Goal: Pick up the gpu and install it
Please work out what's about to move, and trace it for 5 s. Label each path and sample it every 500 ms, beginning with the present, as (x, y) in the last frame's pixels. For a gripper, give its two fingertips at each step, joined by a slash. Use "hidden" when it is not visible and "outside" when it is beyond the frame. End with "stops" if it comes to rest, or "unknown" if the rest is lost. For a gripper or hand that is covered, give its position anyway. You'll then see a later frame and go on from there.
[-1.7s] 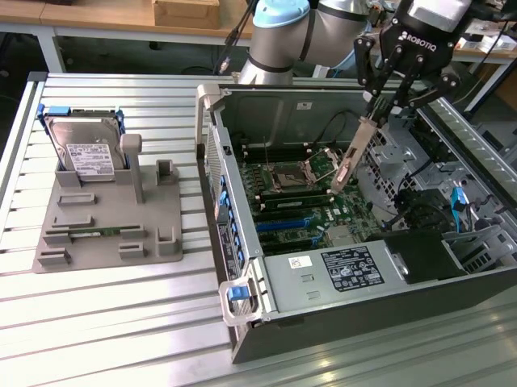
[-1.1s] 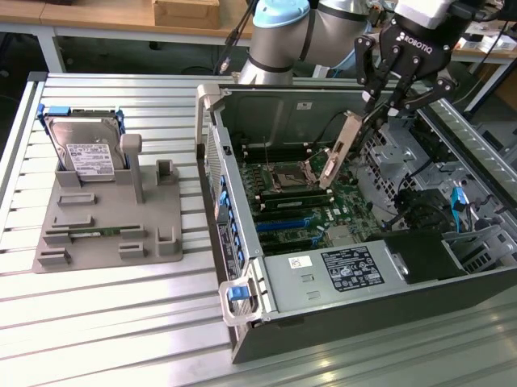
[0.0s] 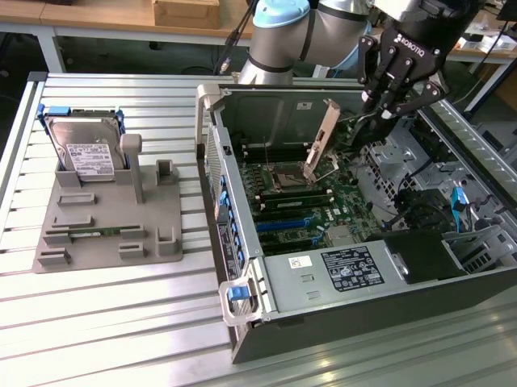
graphics card with metal bracket: (354, 132) (352, 131) (347, 135) (341, 143) (332, 152) (324, 160) (317, 168) (313, 173) (310, 178) (306, 184) (303, 189)
gripper: (364, 119)/(372, 127) (364, 120)/(370, 128) (360, 127)/(365, 134) (351, 137)/(355, 145) (342, 146)/(346, 154) (335, 152)/(339, 160) (329, 159)/(333, 167) (325, 163)/(329, 171) (318, 170)/(322, 178) (316, 177)/(320, 185) (315, 180)/(319, 188)

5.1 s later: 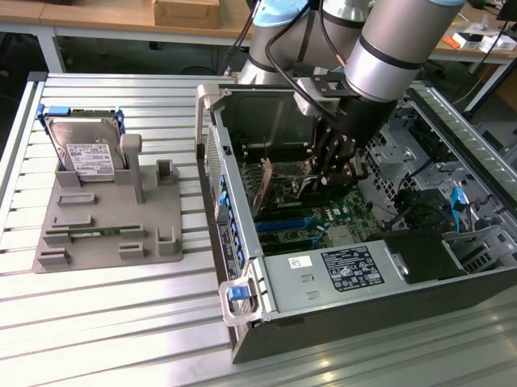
graphics card with metal bracket: (302, 190) (299, 194) (296, 198) (293, 201) (293, 201) (292, 202) (292, 202) (290, 202) (289, 202) stops
gripper: (315, 181)/(319, 189) (310, 186)/(313, 194) (304, 192)/(308, 200) (303, 194)/(307, 202) (303, 194)/(306, 202) (302, 195)/(306, 203) (302, 195)/(306, 203) (301, 195)/(305, 203) (300, 195)/(303, 203) stops

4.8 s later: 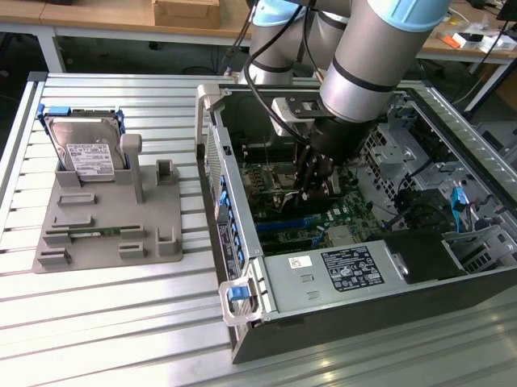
graphics card with metal bracket: (286, 202) (285, 205) (285, 208) (284, 210) stops
gripper: (297, 196)/(300, 204) (297, 199)/(300, 207) (296, 201)/(300, 209) (296, 202)/(299, 210) (294, 204)/(297, 213) (293, 205)/(296, 213) stops

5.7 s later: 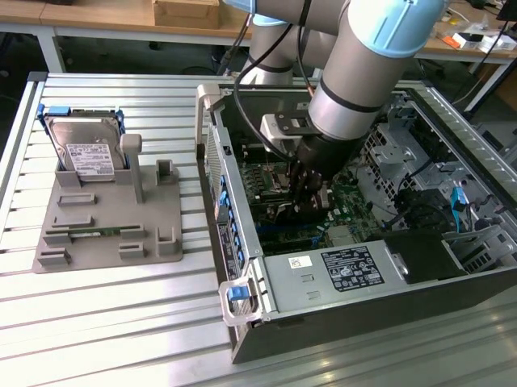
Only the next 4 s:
gripper: (290, 207)/(293, 215) (290, 207)/(293, 216) (291, 194)/(296, 209) (293, 188)/(294, 189) (297, 178)/(297, 179) (292, 186)/(292, 186) (285, 196)/(285, 196) (281, 202)/(281, 203) (280, 205)/(280, 206)

